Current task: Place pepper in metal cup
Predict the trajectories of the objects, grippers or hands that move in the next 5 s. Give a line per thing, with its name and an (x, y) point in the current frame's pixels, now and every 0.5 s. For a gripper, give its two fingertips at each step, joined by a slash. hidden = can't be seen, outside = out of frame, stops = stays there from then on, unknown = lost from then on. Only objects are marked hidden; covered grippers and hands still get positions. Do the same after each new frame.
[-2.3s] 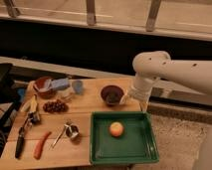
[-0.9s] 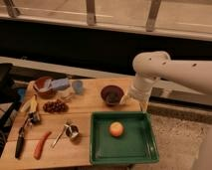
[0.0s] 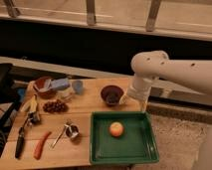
robot's right gripper: (124, 103)/(146, 111) (108, 102)/(130, 107) (82, 104)/(105, 105) (76, 105)/(99, 105) (73, 103)/(96, 102) (53, 103)/(76, 100) (42, 114)/(65, 109) (43, 114)/(66, 108) (41, 114)/(64, 107) (40, 126)/(62, 119) (32, 136)/(54, 128)

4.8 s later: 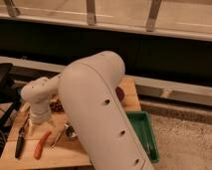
red chili pepper: (41, 146) (41, 146) (41, 146) (40, 146) (40, 146) (39, 146) (40, 144) (42, 136) (51, 128) (65, 125) (71, 125)
robot's right gripper: (34, 134)/(56, 125) (32, 136)/(55, 128) (33, 137)/(55, 129) (32, 139)/(54, 131) (29, 144)/(51, 135) (36, 142)/(46, 138) (40, 141)/(42, 141) (42, 135)/(44, 134) (50, 122)/(52, 121) (69, 117)/(70, 117) (75, 118)/(76, 117)

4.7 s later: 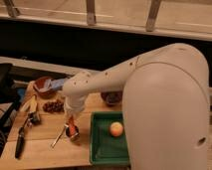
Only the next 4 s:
red chili pepper: (72, 125) (70, 124) (69, 125) (68, 128) (70, 132) (71, 135) (72, 135) (82, 135) (88, 135)
robot's right gripper: (74, 117)/(75, 117) (74, 117)/(75, 117) (71, 118)/(72, 118) (71, 120)/(72, 120) (72, 125)/(73, 125) (70, 129)/(81, 129) (64, 129)/(86, 128) (64, 127)/(86, 126) (65, 121)/(88, 120)

